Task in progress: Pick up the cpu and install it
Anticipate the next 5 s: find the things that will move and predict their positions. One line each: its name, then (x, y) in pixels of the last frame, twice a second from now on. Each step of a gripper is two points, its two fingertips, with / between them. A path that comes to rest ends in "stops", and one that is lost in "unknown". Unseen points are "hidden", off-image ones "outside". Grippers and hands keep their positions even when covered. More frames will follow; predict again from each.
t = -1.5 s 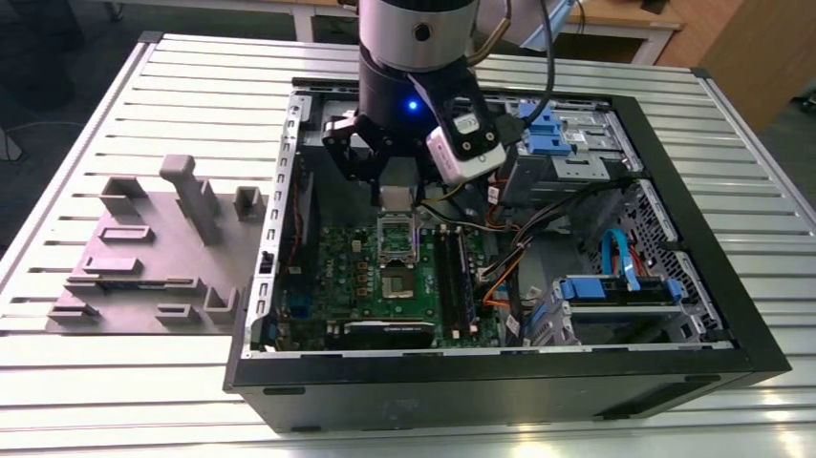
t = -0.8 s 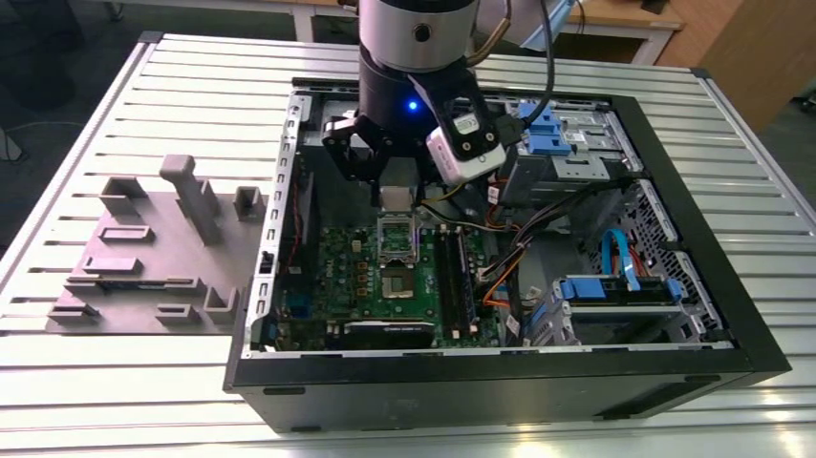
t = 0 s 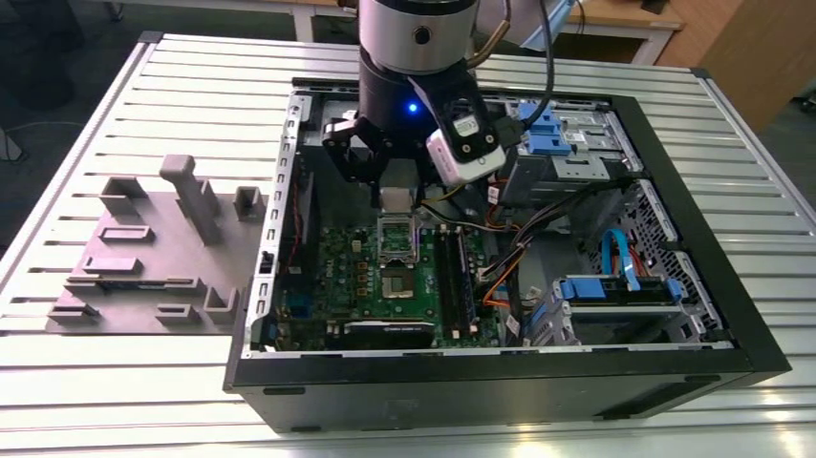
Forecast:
square silver CPU: (396, 200) (396, 206) (396, 212) (397, 216) (397, 219) (398, 221) stops
gripper: (417, 205)/(382, 205) (417, 210)/(382, 211) (417, 217)/(383, 218) (420, 221)/(385, 222) (420, 225)/(386, 226) stops

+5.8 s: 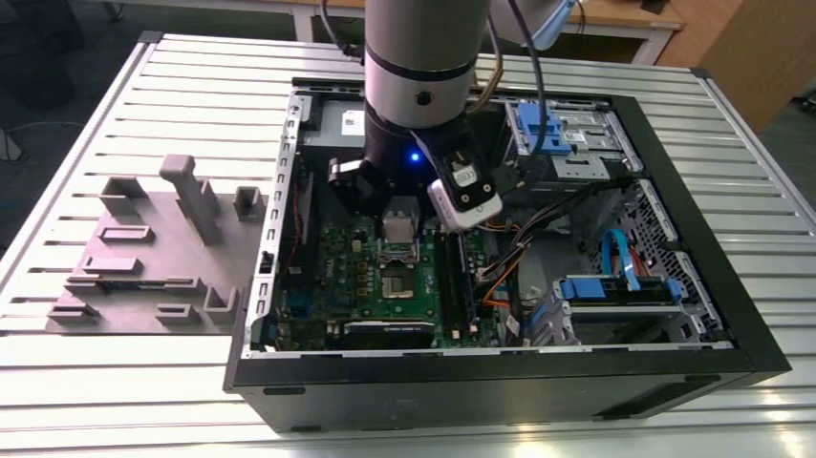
square silver CPU: (398, 230) (398, 235) (398, 239) (397, 243) (396, 247) (396, 251) (396, 255) (396, 258) (395, 262) (395, 266) (395, 269)
gripper: (420, 234)/(386, 235) (420, 240)/(386, 241) (419, 243)/(386, 244) (419, 248)/(386, 248) (418, 252)/(386, 252) (418, 254)/(386, 254) (418, 259)/(386, 258) (417, 264)/(386, 263) (417, 267)/(386, 266) (417, 271)/(386, 270) (416, 273)/(386, 274)

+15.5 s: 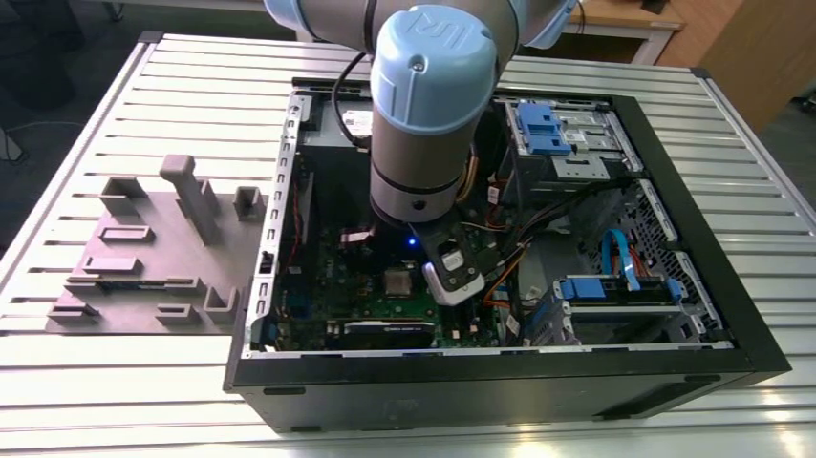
gripper: (424, 286)/(384, 286) (424, 284)/(384, 284) (425, 281)/(384, 281) (425, 280)/(384, 281) (418, 281)/(392, 281) (410, 281)/(400, 281) stops

